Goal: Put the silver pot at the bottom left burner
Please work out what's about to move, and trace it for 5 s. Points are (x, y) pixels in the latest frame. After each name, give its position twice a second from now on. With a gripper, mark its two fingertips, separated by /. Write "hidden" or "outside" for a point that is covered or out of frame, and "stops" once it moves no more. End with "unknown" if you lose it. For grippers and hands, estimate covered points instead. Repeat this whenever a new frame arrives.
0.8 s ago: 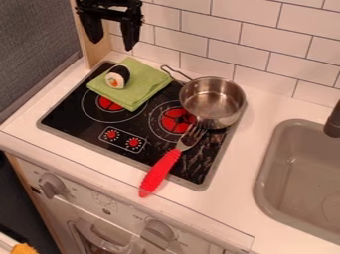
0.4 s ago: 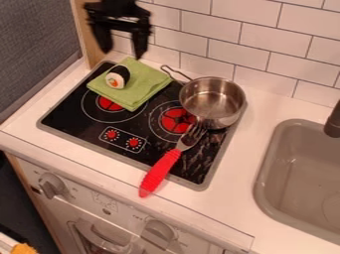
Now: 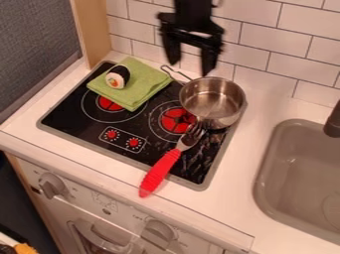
silver pot: (211, 102) (211, 102) (210, 101) (207, 100) (198, 77) (172, 65) (109, 109) (81, 120) (71, 124) (76, 122) (79, 120)
black robot gripper: (173, 64)/(206, 75) (199, 94)/(231, 109) (217, 113)/(243, 127) (225, 117)/(235, 122) (222, 97)/(228, 99) (201, 84)/(207, 87) (137, 116)/(143, 118) (108, 130)/(114, 132) (97, 136)/(105, 139) (103, 123)/(131, 130) (120, 105)/(156, 115)

